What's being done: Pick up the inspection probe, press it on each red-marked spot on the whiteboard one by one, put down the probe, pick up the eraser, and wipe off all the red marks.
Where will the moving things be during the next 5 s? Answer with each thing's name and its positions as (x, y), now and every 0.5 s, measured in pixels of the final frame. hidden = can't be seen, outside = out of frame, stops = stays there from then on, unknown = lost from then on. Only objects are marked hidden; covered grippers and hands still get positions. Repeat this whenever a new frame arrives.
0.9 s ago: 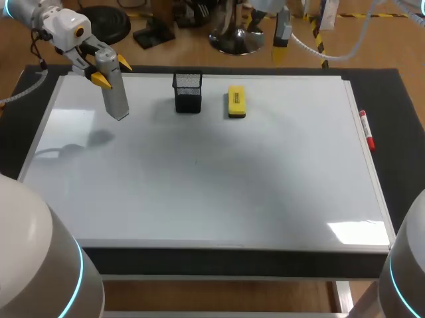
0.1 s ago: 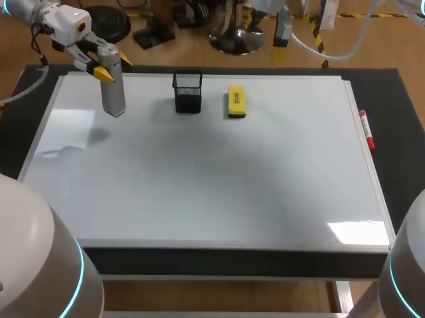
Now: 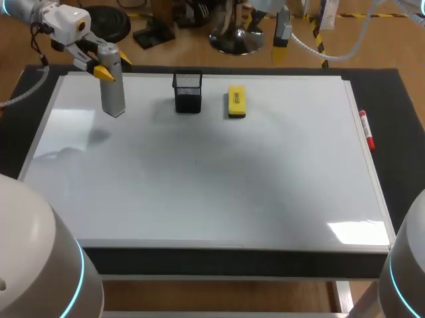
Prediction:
gray inspection probe: (112, 81) (116, 70) (128, 55) (142, 45) (161, 42) (176, 43) (183, 48) (185, 52) (185, 55) (186, 62) (186, 67)
robot's left gripper: (120, 68) (127, 55) (137, 39) (152, 27) (171, 24) (186, 28) (192, 32) (193, 38) (193, 40) (193, 48) (194, 55)

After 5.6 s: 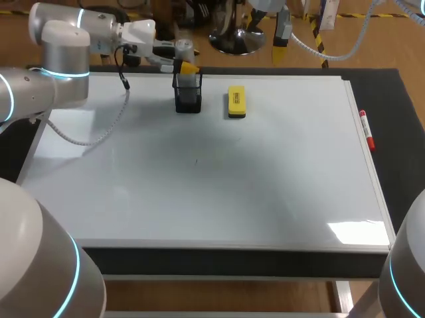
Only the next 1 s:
robot's left gripper: (194, 59) (194, 59) (183, 56)

